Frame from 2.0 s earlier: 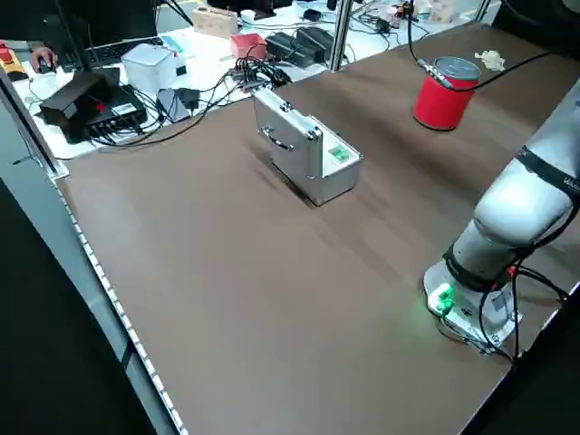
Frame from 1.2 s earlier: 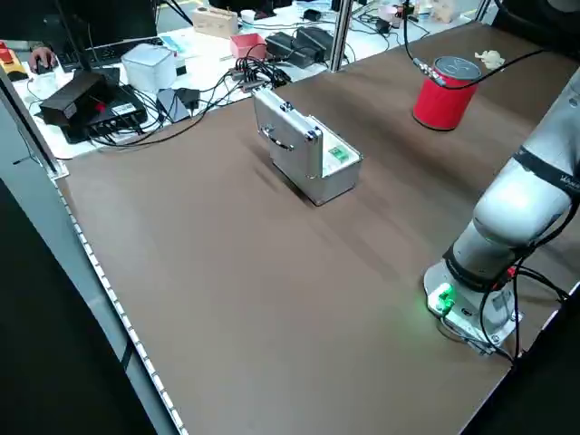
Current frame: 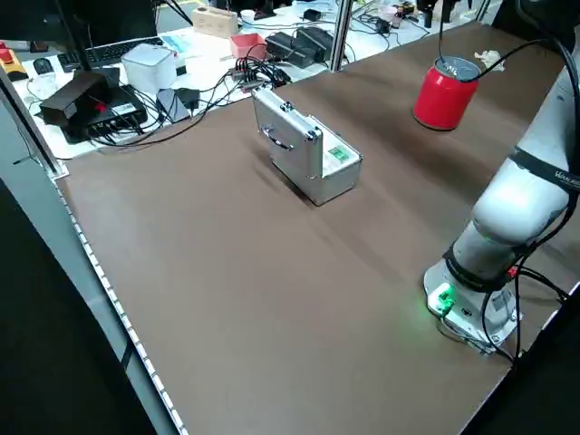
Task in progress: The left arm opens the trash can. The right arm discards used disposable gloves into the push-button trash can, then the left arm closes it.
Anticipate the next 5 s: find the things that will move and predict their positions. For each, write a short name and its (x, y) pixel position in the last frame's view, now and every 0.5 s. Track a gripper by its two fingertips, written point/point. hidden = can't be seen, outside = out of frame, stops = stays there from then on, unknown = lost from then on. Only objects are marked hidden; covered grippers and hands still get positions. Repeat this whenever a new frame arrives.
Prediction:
left gripper: (428, 26)/(446, 23) (454, 31)/(463, 28) (471, 36)/(475, 34) (474, 42)/(478, 41) (475, 49)/(479, 48) (470, 57)/(474, 56) (468, 61)/(472, 60) (466, 65)/(470, 64) (466, 62)/(470, 61) (467, 58)/(471, 57) (467, 51)/(471, 50)
right gripper: outside outside (489, 38)/(517, 51) (487, 43)/(514, 55) (486, 48)/(512, 59) (485, 51)/(510, 62) (486, 52)/(508, 62) (487, 53)/(506, 62) (489, 54)/(504, 61) (491, 55)/(501, 60) (493, 56)/(499, 60)

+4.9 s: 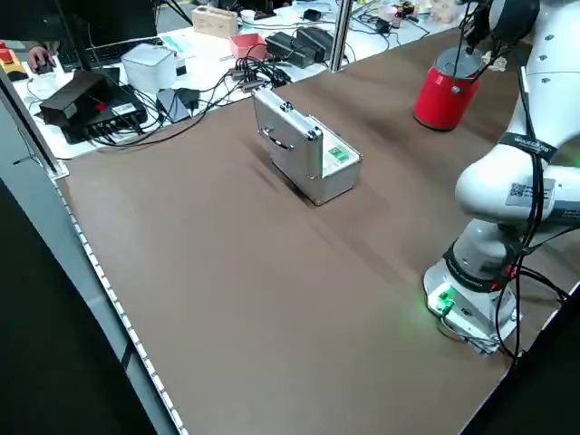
crumpled white disposable gloves: (495, 61) (496, 60) (496, 59) (492, 49) (487, 38) (482, 26) (481, 29) (480, 32) (479, 36) (477, 39) (473, 42)
left gripper: (468, 53)/(471, 53) (463, 36)/(467, 35) (459, 18)/(464, 17) (423, 13)/(430, 12) (382, 10)/(391, 8) (342, 7)/(352, 5) (332, 8)/(340, 7) (324, 10)/(330, 9) stops
right gripper: (493, 56)/(499, 60) (493, 56)/(499, 59) (494, 56)/(499, 58) (489, 45)/(494, 47) (484, 32)/(489, 34) (479, 19)/(484, 22) (478, 22)/(483, 24) (477, 25)/(483, 28) (475, 30)/(480, 32) (471, 34)/(477, 37) (467, 38)/(473, 40)

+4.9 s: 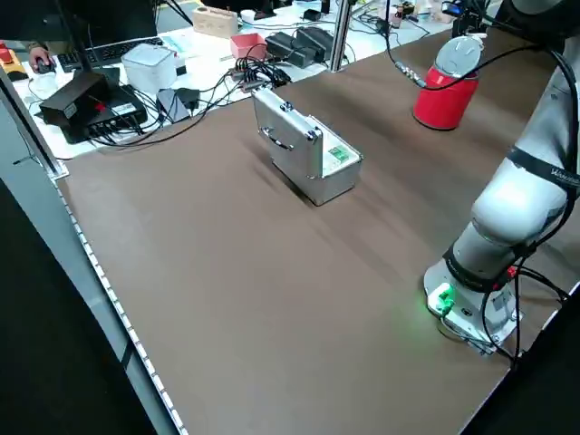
left gripper: (324, 14)/(328, 13) (324, 14)/(328, 13) (324, 14)/(328, 13) (324, 14)/(328, 13) (324, 14)/(328, 13) (324, 14)/(328, 13) (324, 14)/(328, 13) (324, 14)/(328, 13) (324, 14)/(336, 10) (334, 19)/(355, 14) (362, 28)/(384, 23)
right gripper: (468, 37)/(473, 40) (465, 40)/(470, 43) (463, 42)/(468, 45) (461, 44)/(468, 47) (460, 46)/(467, 49) (459, 44)/(470, 48) (458, 39)/(474, 45) (458, 35)/(479, 42) (470, 22)/(491, 30) outside outside

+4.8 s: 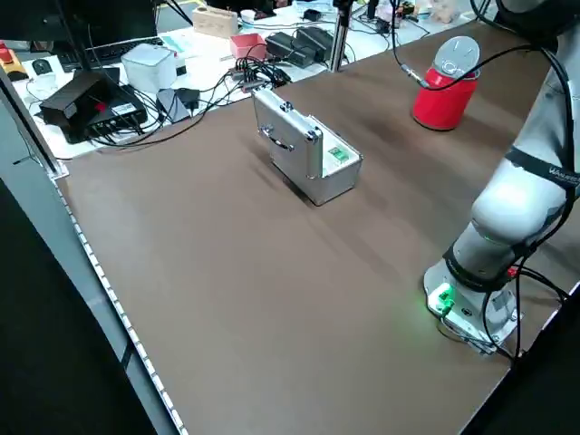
left gripper: (344, 25)/(371, 19) (389, 32)/(405, 28) (435, 38)/(440, 37) (454, 36)/(458, 35) (470, 32)/(473, 31) (470, 34)/(474, 33) (466, 38)/(469, 37) (465, 41)/(469, 40) (466, 43)/(469, 42) (467, 47)/(471, 47) (468, 52)/(472, 51)

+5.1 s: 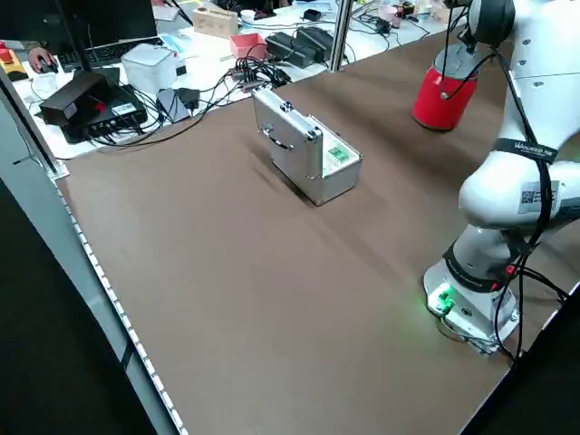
left gripper: (469, 53)/(472, 52) (468, 58)/(471, 57) (467, 63)/(470, 62) (466, 64)/(470, 64) (466, 66)/(470, 65) (465, 66)/(469, 65) (464, 64)/(469, 63) (463, 51)/(471, 49) (461, 36)/(475, 33) (456, 25)/(473, 21) (436, 29)/(452, 24)

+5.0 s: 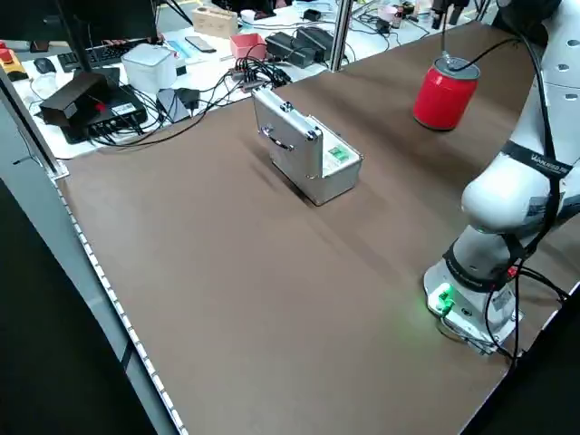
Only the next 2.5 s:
left gripper: (436, 29)/(452, 24) (392, 25)/(412, 21) (351, 20)/(376, 17) (336, 11)/(361, 5) outside outside

